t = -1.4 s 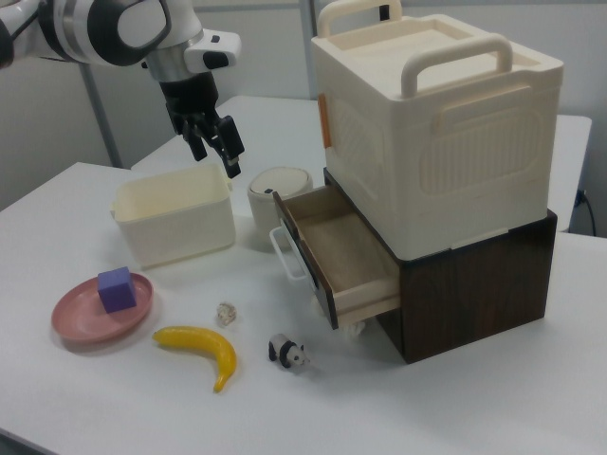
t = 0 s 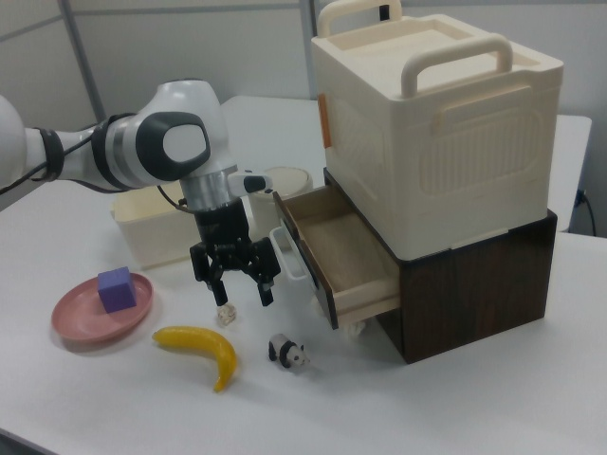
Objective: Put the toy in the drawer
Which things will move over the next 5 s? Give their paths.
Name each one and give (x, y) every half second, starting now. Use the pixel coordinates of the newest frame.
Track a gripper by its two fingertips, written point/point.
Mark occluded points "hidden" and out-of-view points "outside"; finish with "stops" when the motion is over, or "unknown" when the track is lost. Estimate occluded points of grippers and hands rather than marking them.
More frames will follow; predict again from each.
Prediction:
gripper: (268, 304)/(226, 305) (283, 326)/(243, 328) (295, 336)/(264, 336) (293, 340)/(264, 337) (293, 340)/(264, 337) (293, 340)/(264, 338) (294, 340)/(265, 337) (295, 323)/(267, 320) (278, 312)/(250, 306) (261, 312)/(234, 304) (256, 304)/(229, 293)

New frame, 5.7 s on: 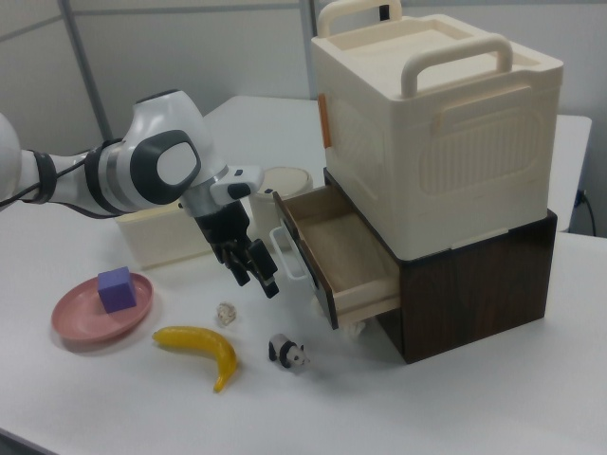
gripper: (274, 294)/(247, 284) (275, 302)/(248, 291) (275, 297)/(249, 286) (274, 289)/(248, 278) (273, 291)/(247, 280) (273, 291)/(247, 280) (273, 291)/(247, 280) (274, 291)/(248, 280) (272, 283)/(247, 271) (267, 279)/(242, 267) (268, 303)/(241, 290)

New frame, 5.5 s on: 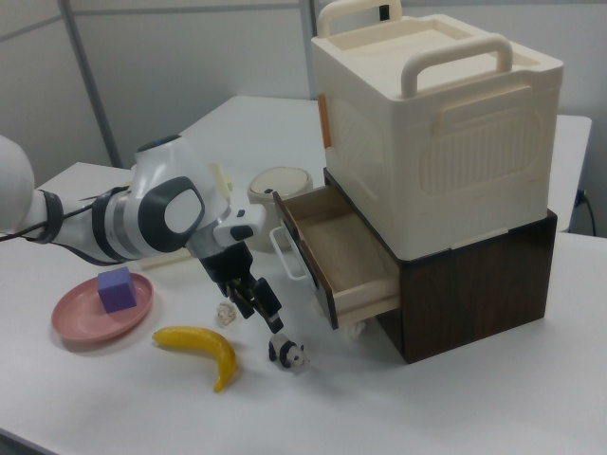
toy panda: (287, 352) (287, 352) (287, 352) (287, 352) (287, 351) (286, 350) (268, 354) (256, 357) stops
gripper: (279, 330)/(252, 317) (285, 353)/(258, 340) (296, 348)/(270, 335) (301, 350)/(275, 340) (303, 346)/(282, 338) (298, 331)/(286, 327) (293, 331)/(287, 329) (293, 330)/(283, 326) (271, 349)/(263, 332) (245, 375)/(249, 353) (248, 383)/(251, 367)

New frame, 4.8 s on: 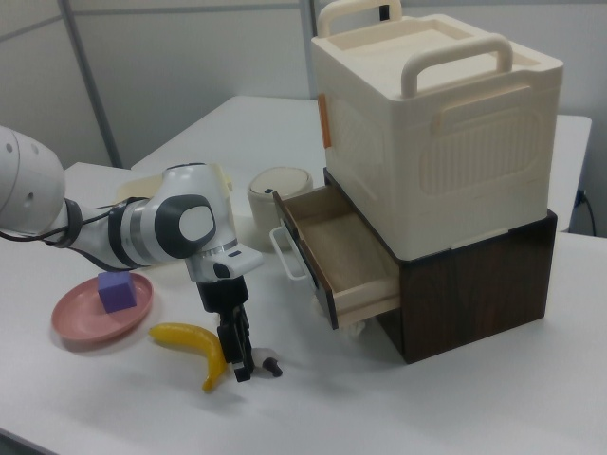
toy panda: (256, 357) (259, 359) (263, 331) (269, 267) (275, 203) (298, 208) (323, 220) (348, 231) (355, 223) stops
wooden drawer with white handle: (341, 254) (341, 254) (344, 253) (350, 252) (355, 250) stops
gripper: (246, 380)/(250, 359) (254, 378)/(256, 369) (259, 341)/(260, 331) (270, 219)/(268, 208) (270, 202)/(267, 190) (296, 199)/(294, 187) (332, 208)/(329, 194) (337, 213)/(331, 184) (329, 194)/(322, 161) (221, 163)/(213, 139) (191, 157)/(164, 146)

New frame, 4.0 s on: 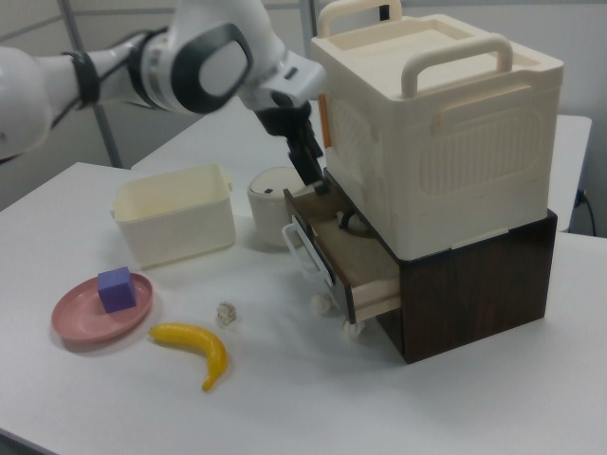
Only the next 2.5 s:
gripper: (328, 193)/(321, 160) (219, 163)/(211, 139) (191, 157)/(163, 147) (209, 189)/(173, 183) (215, 187)/(179, 180) (218, 182)/(183, 173)

